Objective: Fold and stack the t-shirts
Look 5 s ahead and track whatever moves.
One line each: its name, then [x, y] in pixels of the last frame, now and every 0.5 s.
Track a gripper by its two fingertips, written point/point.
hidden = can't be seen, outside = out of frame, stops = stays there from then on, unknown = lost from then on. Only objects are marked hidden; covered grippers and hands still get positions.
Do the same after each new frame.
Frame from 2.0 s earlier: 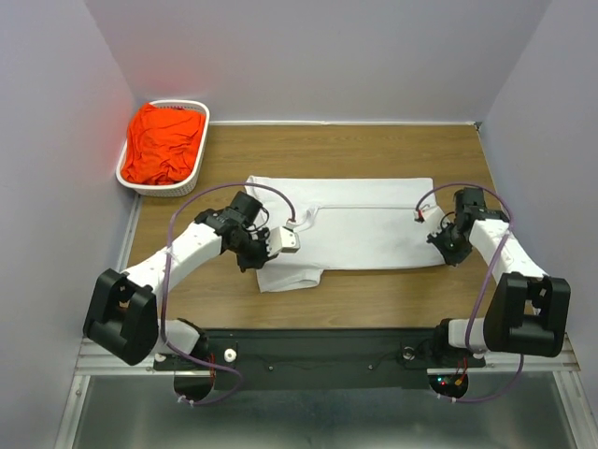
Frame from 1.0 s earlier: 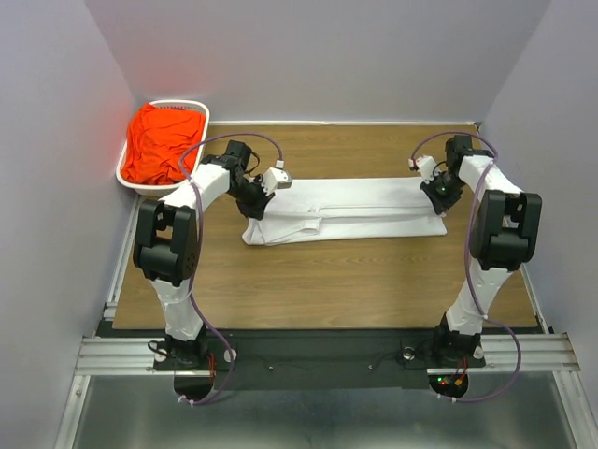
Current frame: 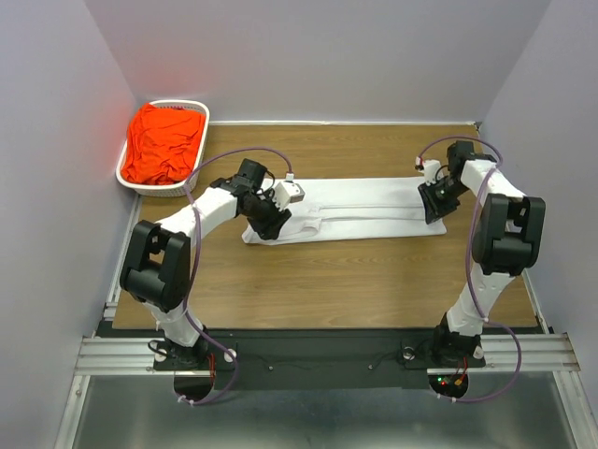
white t-shirt: [343, 210] [343, 210] [343, 210] [342, 209] [341, 207] [341, 207] [341, 207] [341, 207] [340, 208] [334, 214] [329, 219]
robot's left gripper: [270, 226]/[277, 237] [268, 231]/[274, 239] [274, 222]/[274, 222] [278, 181]/[278, 181] [261, 176]/[272, 185] [258, 175]/[270, 184] [259, 192]/[271, 201] [266, 191]/[277, 200] [286, 194]/[293, 198] [278, 165]/[288, 171] [280, 177]/[288, 180]
robot's right gripper: [427, 223]/[432, 221] [425, 221]/[429, 220] [423, 219]/[427, 218] [424, 216]/[428, 214] [430, 214]/[433, 213] [430, 221]/[431, 221] [430, 206]/[431, 206] [422, 193]/[426, 192] [413, 199]/[416, 198] [384, 247]/[386, 246] [386, 235]/[388, 234]

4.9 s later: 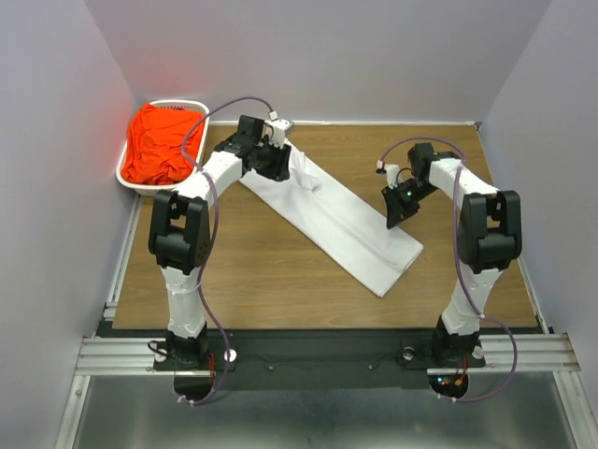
white t-shirt: [332, 216] [319, 230] [299, 227] [299, 227] [299, 227] [310, 230] [312, 231] [312, 231] [312, 231] [311, 225] [311, 210]
robot's left gripper: [279, 172]/[288, 176] [283, 182]/[288, 184] [285, 174]/[297, 181] [278, 255]/[280, 275] [264, 269]/[265, 288] [265, 276]/[264, 294] [285, 291]/[279, 313] [295, 307]/[288, 326] [292, 313]/[292, 314] [289, 299]/[289, 299] [288, 248]/[288, 248]
robot's right gripper: [388, 228]/[389, 227] [353, 275]/[354, 274] [337, 245]/[339, 243] [335, 242]/[337, 240] [324, 284]/[326, 279] [343, 284]/[344, 280] [352, 296]/[353, 272] [360, 315]/[355, 297] [354, 304]/[353, 302] [354, 295]/[354, 295] [355, 245]/[355, 245]

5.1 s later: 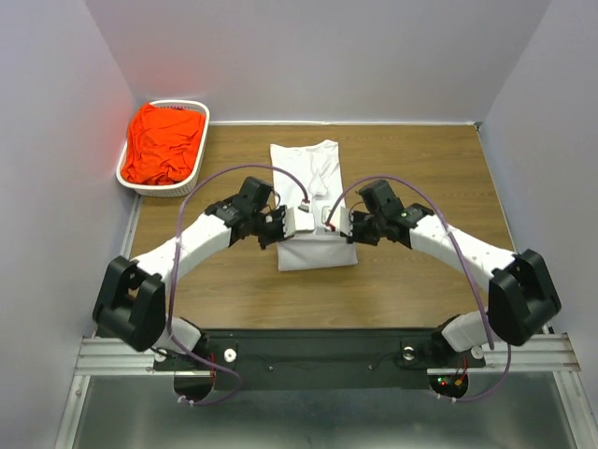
white t-shirt: [311, 207] [310, 201] [309, 198] [309, 198] [309, 198] [308, 189] [306, 207] [311, 246] [306, 238] [308, 260] [309, 265]
robot's left gripper: [287, 238]/[287, 238] [284, 202]/[284, 202] [273, 182]/[278, 198] [276, 231]/[278, 248] [282, 242]/[283, 257] [284, 231]/[284, 231] [282, 245]/[282, 245] [279, 253]/[279, 253] [272, 226]/[273, 229] [276, 245]/[277, 251] [285, 223]/[287, 240]
robot's right gripper: [354, 235]/[354, 235] [348, 205]/[348, 205] [357, 201]/[361, 187] [344, 242]/[345, 230] [345, 251]/[345, 241] [345, 235]/[345, 235] [352, 231]/[352, 231] [350, 235]/[350, 235] [338, 224]/[338, 223] [344, 247]/[346, 242] [332, 215]/[335, 211]

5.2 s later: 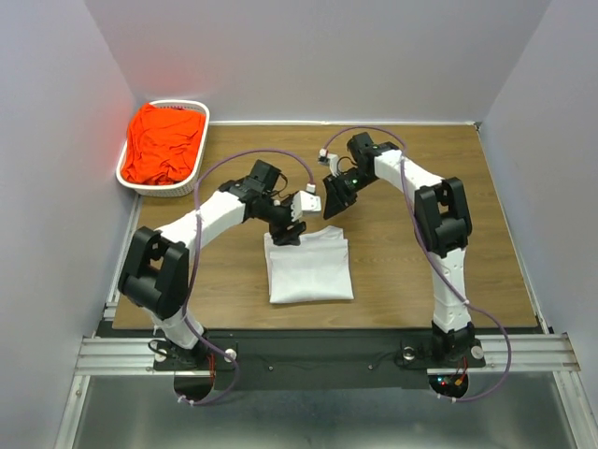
white t-shirt: [309, 267] [309, 267] [309, 268] [308, 270] [308, 270] [308, 269] [308, 262] [308, 257] [306, 255] [305, 251] [305, 251]
robot's left gripper: [298, 225]/[300, 243] [309, 238]/[309, 245] [310, 245]/[310, 251] [308, 236]/[309, 248] [305, 249]/[305, 250] [304, 236]/[304, 236] [301, 238]/[301, 238] [300, 237]/[300, 237] [300, 226]/[300, 226] [297, 218]/[298, 226] [280, 184]/[287, 199]
robot's right gripper: [324, 218]/[326, 216] [307, 232]/[309, 232] [306, 243]/[307, 243] [308, 248]/[308, 248] [308, 248]/[308, 248] [308, 250]/[309, 251] [309, 247]/[311, 246] [314, 222]/[316, 221] [315, 226]/[315, 226] [324, 210]/[329, 207] [345, 186]/[354, 182]

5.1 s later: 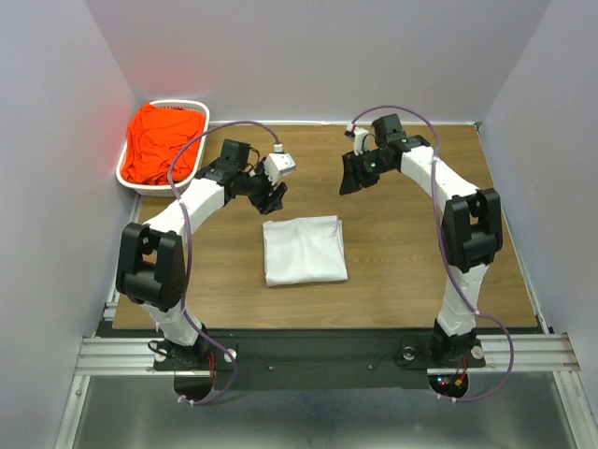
white t-shirt: [305, 251] [305, 251] [304, 246] [308, 235] [312, 226] [312, 226] [312, 229] [312, 230] [323, 228] [327, 227] [368, 211]
robot's left gripper: [275, 191]/[283, 207] [269, 217]/[277, 229] [275, 218]/[275, 218] [278, 212]/[278, 212] [272, 190]/[279, 197] [288, 226]/[294, 228] [285, 228]/[290, 231] [292, 257]/[295, 258] [280, 225]/[285, 231] [257, 186]/[271, 196] [254, 185]/[268, 195]
robot's right gripper: [340, 193]/[348, 190] [332, 217]/[339, 215] [337, 219]/[337, 219] [343, 216]/[343, 216] [344, 192]/[356, 188] [327, 218]/[333, 219] [333, 225]/[338, 226] [325, 259]/[328, 260] [348, 239]/[355, 241] [322, 225]/[335, 217] [330, 229]/[343, 222]

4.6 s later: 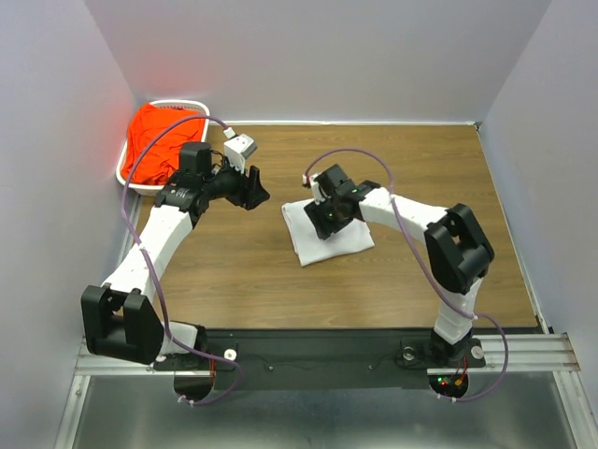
white t-shirt: [327, 227] [378, 207] [430, 189] [450, 185] [450, 186] [450, 186] [448, 168] [448, 154] [448, 146] stops
robot's left gripper: [256, 185]/[270, 195] [254, 186]/[268, 195] [255, 190]/[269, 199] [256, 193]/[270, 202] [256, 190]/[269, 200] [254, 193]/[270, 204] [254, 193]/[270, 205] [254, 194]/[271, 207] [251, 191]/[272, 205] [242, 170]/[267, 181] unknown
robot's right gripper: [321, 234]/[333, 225] [346, 220]/[360, 214] [440, 196]/[454, 192] [442, 194]/[459, 185] [438, 202]/[460, 200] [437, 222]/[459, 222] [438, 195]/[459, 196] [439, 178]/[460, 179] [435, 168]/[461, 168] [429, 139]/[460, 135] unknown

